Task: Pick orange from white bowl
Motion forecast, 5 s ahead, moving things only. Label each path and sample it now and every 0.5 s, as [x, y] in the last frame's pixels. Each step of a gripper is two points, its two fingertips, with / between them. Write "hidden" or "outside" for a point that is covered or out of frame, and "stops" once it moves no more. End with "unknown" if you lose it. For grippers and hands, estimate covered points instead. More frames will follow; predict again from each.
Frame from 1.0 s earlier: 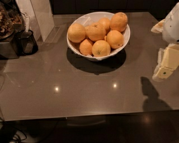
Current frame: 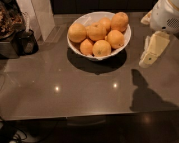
robot gripper: [142, 65]/[142, 22] [127, 53]/[126, 14] [118, 47]/[117, 11] [102, 43]/[101, 9] [86, 39]/[84, 6] [83, 38]/[81, 7] [77, 39]/[76, 9] [77, 41]/[76, 11] [77, 44]/[77, 16] [77, 43]/[78, 20] [76, 42]/[78, 23]

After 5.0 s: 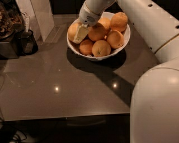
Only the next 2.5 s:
large orange: [77, 32] [77, 32] [78, 32] [80, 29] [87, 28] [91, 28]
robot gripper: [76, 42]/[78, 23] [76, 42]/[79, 23] [77, 41]/[78, 22] [80, 38]/[79, 19] [87, 38]/[88, 17] [92, 40]/[93, 16]

